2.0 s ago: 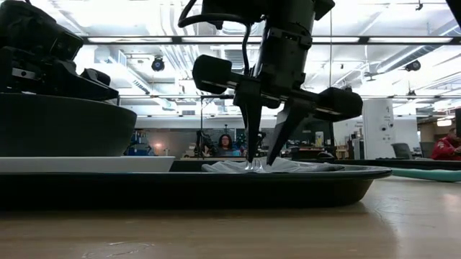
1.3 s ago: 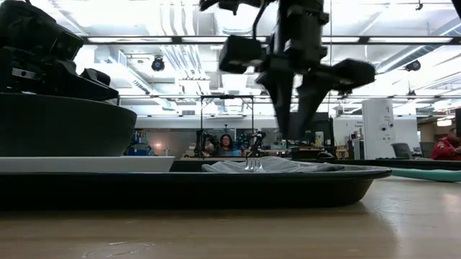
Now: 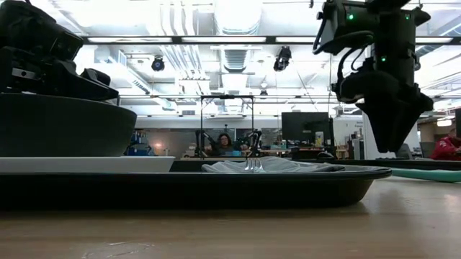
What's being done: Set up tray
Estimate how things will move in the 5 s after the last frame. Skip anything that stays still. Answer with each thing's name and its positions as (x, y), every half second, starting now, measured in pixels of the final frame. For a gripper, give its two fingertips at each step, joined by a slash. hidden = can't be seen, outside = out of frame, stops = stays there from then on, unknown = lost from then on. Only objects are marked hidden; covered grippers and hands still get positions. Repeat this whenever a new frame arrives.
spoon with teal handle: (412, 174) (412, 174) (412, 174) (399, 168) (377, 157) (331, 144) (285, 139) (261, 146) (243, 157) (231, 165) (236, 166)
robot's right gripper: (385, 153)/(393, 153) (378, 162)/(384, 163) (390, 188)/(395, 186) (386, 182)/(387, 181) (363, 168)/(365, 168) (318, 145)/(321, 146) (268, 143)/(271, 144) (235, 148)/(238, 149) (233, 161)/(237, 162) (226, 172)/(230, 174) (232, 174)/(242, 177)

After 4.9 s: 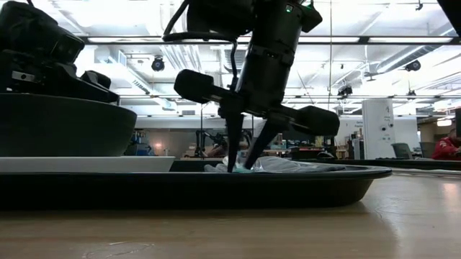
robot's right gripper: (235, 175)/(240, 176) (222, 171)/(236, 175) (220, 170)/(237, 175) (222, 157)/(238, 162) (237, 140)/(252, 145) (294, 129)/(306, 131) (354, 137)/(364, 139) (389, 141)/(396, 143) (414, 157)/(420, 158) (425, 176)/(430, 176) (428, 177)/(431, 177)

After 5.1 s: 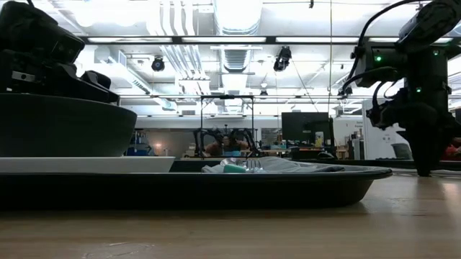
knife with pale handle: (426, 172) (417, 166) (395, 153) (369, 145) (329, 139) (292, 138) (295, 157) (297, 163) (293, 168) stops
robot's right gripper: (429, 177)/(430, 177) (410, 170)/(411, 170) (391, 155)/(392, 155) (374, 150)/(375, 150) (321, 146)/(323, 146) (282, 147)/(284, 147) (287, 164)/(289, 164) (291, 167)/(293, 167) (286, 173)/(304, 176) (284, 171)/(301, 174) (280, 170)/(293, 172)

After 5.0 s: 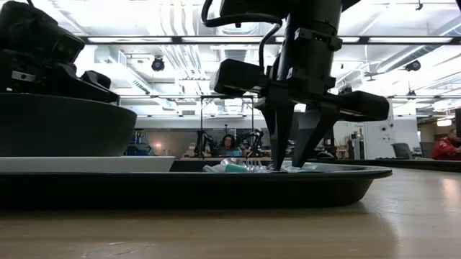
robot's right gripper: (280, 170)/(293, 172) (266, 125)/(277, 128) (257, 106)/(262, 106) (264, 90)/(267, 86) (303, 76)/(307, 73) (346, 69)/(350, 68) (302, 47)/(302, 49) (314, 53)/(313, 55) (334, 50)/(332, 54) (341, 67)/(339, 70) (351, 81)/(349, 83)

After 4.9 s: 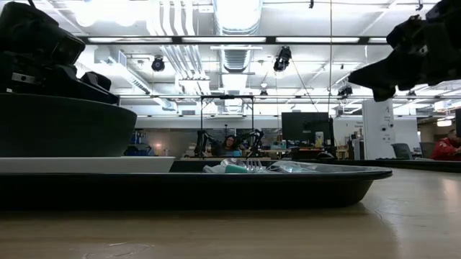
robot's right gripper: (349, 78)/(347, 80) (355, 94)/(353, 96) (355, 100)/(353, 101) stops

